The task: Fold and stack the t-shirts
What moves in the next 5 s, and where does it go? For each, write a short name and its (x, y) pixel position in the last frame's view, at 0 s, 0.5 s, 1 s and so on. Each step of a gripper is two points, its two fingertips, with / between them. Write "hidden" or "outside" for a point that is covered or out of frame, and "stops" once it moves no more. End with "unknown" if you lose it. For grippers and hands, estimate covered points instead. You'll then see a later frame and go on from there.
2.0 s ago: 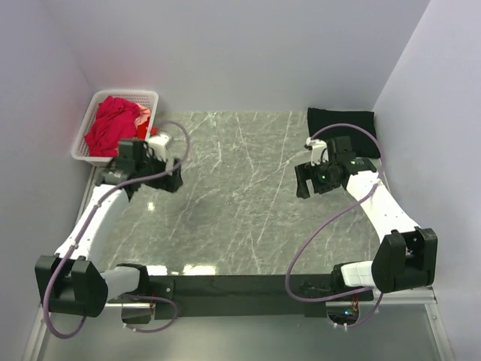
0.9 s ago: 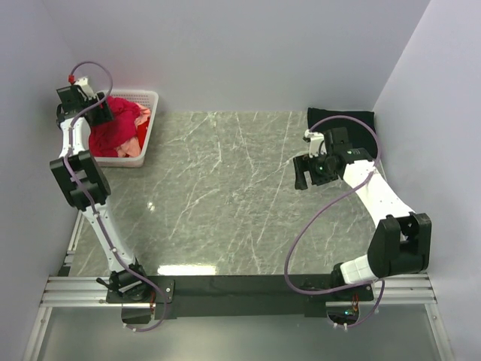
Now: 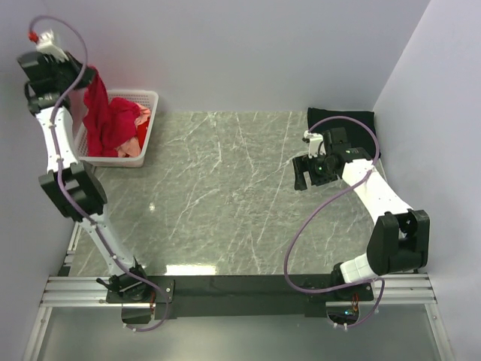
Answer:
red t-shirt: (108, 119) (122, 83) (197, 94) (233, 171) (229, 183) (229, 183) (229, 183) (228, 178) (250, 173) (260, 155) (278, 122)
robot's left gripper: (96, 70)/(96, 70) (135, 11)/(135, 11) (174, 2)/(174, 2) (174, 132)/(174, 132) (162, 156)/(173, 157) (196, 210)/(204, 221) (222, 212)/(231, 224) (210, 204)/(210, 204) (175, 142)/(175, 142) (167, 115)/(167, 115) (167, 40)/(167, 40)
robot's right gripper: (296, 188)/(316, 182) (298, 186)/(318, 181) (304, 182)/(324, 180) (306, 187)/(323, 184) (301, 198)/(312, 196) (297, 195)/(297, 195) (305, 188)/(305, 188) (317, 189)/(317, 189) (333, 151)/(333, 151) (347, 119)/(347, 119) (349, 63)/(349, 63)

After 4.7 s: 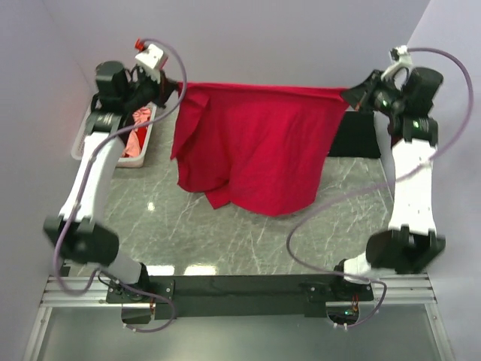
red t-shirt: (256, 141) (298, 104) (321, 127) (315, 166) (309, 202) (312, 220) (308, 225) (300, 228) stops
robot's left gripper: (175, 83)/(175, 83) (118, 8)/(118, 8) (158, 112)/(164, 117) (196, 155)/(202, 164) (240, 195)/(243, 204) (272, 210)/(273, 221) (282, 216)/(282, 217) (214, 182)/(215, 184) (267, 224)/(270, 233) (277, 231)/(279, 235) (271, 219)/(271, 219)
robot's right gripper: (344, 93)/(344, 93) (374, 42)/(374, 42) (360, 96)/(360, 96) (346, 86)/(346, 86) (347, 149)/(347, 149) (366, 174)/(366, 174) (368, 185)/(368, 185) (350, 197)/(350, 197) (353, 207)/(353, 207) stops

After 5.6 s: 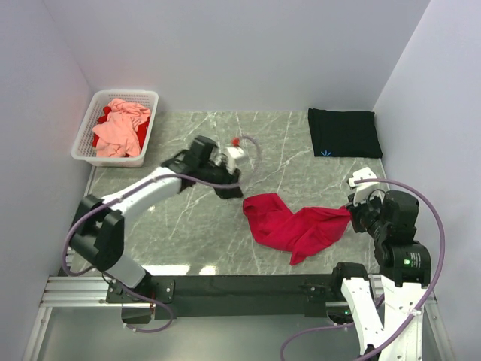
red t-shirt: (295, 227) (295, 227) (295, 227) (279, 209) (267, 175) (260, 154) (253, 188) (246, 231) (241, 219) (238, 211) (238, 211)
robot's left gripper: (241, 191)/(244, 197) (266, 211)/(269, 220) (274, 218)/(275, 221) (249, 178)/(249, 178) (189, 128)/(189, 128) (147, 106)/(147, 106) (104, 126)/(104, 126) (169, 147)/(169, 147) (191, 143)/(196, 144) (176, 131)/(187, 135) (192, 137)/(202, 141)
robot's right gripper: (351, 206)/(351, 206) (351, 207)/(351, 207) (351, 208)/(351, 208) (353, 203)/(353, 203) (358, 164)/(358, 164) (378, 137)/(378, 137) (399, 163)/(399, 163) (330, 161)/(330, 161) (305, 153)/(314, 150) (305, 159)/(311, 158) (298, 185)/(300, 185)

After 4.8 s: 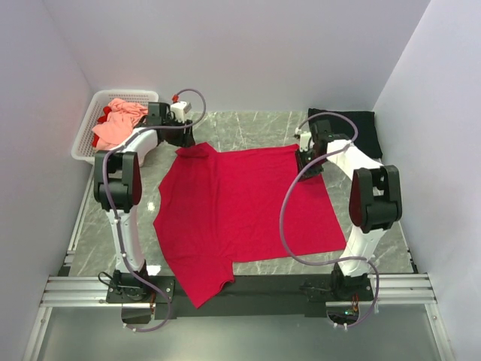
red t-shirt: (238, 211) (238, 211) (238, 211) (238, 211) (238, 210) (240, 210) (238, 208) (238, 207) (236, 206) (224, 196) (222, 195)
robot's left gripper: (185, 140)/(195, 144) (205, 138)/(215, 142) (205, 142)/(208, 144) (206, 141)/(214, 144) (210, 143)/(210, 143) (228, 138)/(228, 138) (212, 132)/(220, 136) (198, 153)/(202, 154) (182, 158)/(184, 158) (167, 148)/(174, 149) (166, 149)/(174, 150)
robot's right gripper: (299, 180)/(301, 180) (298, 189)/(299, 189) (298, 189)/(300, 189) (298, 190)/(299, 189) (297, 190)/(299, 190) (297, 190)/(298, 190) (299, 185)/(300, 185) (299, 162)/(299, 162) (301, 171)/(301, 171) (298, 168)/(299, 168) (295, 158)/(299, 158)

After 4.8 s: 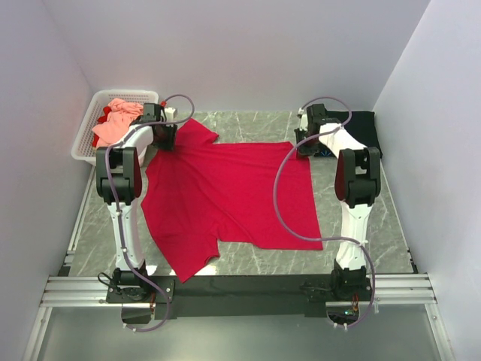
robot's left gripper: (166, 149)/(174, 150) (166, 149)/(174, 150) (166, 149)/(174, 150) (166, 149)/(174, 150) (166, 149)/(176, 151) (161, 148)/(173, 152) (155, 219)/(164, 224) (148, 216)/(158, 224) (154, 220)/(161, 230) (153, 214)/(160, 221) (152, 225)/(159, 234)
robot's right gripper: (298, 157)/(300, 157) (286, 159)/(291, 158) (289, 156)/(293, 156) (296, 152)/(296, 152) (307, 133)/(309, 132) (298, 147)/(302, 146) (294, 203)/(296, 202) (299, 199)/(302, 198) (309, 209)/(313, 205) (306, 216)/(308, 214) (308, 227)/(311, 225)

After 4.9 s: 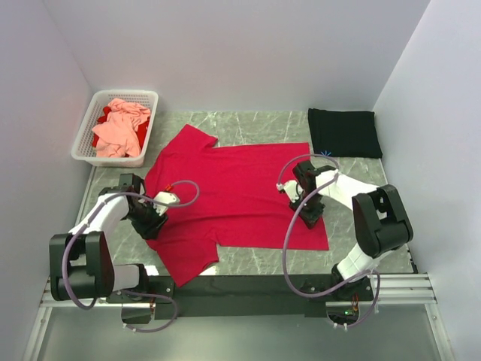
robot's left gripper: (151, 230)/(157, 238) (157, 152)/(168, 159) (160, 143)/(173, 147) (161, 144)/(173, 148) (163, 137)/(175, 140) (164, 136)/(177, 138) (165, 136)/(177, 138) (165, 136)/(177, 138) (165, 135)/(178, 137) (167, 144)/(178, 146) (168, 142)/(175, 144)
robot's right gripper: (309, 228)/(311, 226) (301, 153)/(304, 152) (300, 141)/(305, 140) (301, 143)/(309, 142) (302, 143)/(304, 142) (300, 145)/(308, 145) (301, 142)/(309, 143) (303, 142)/(311, 143) (304, 145)/(304, 145) stops

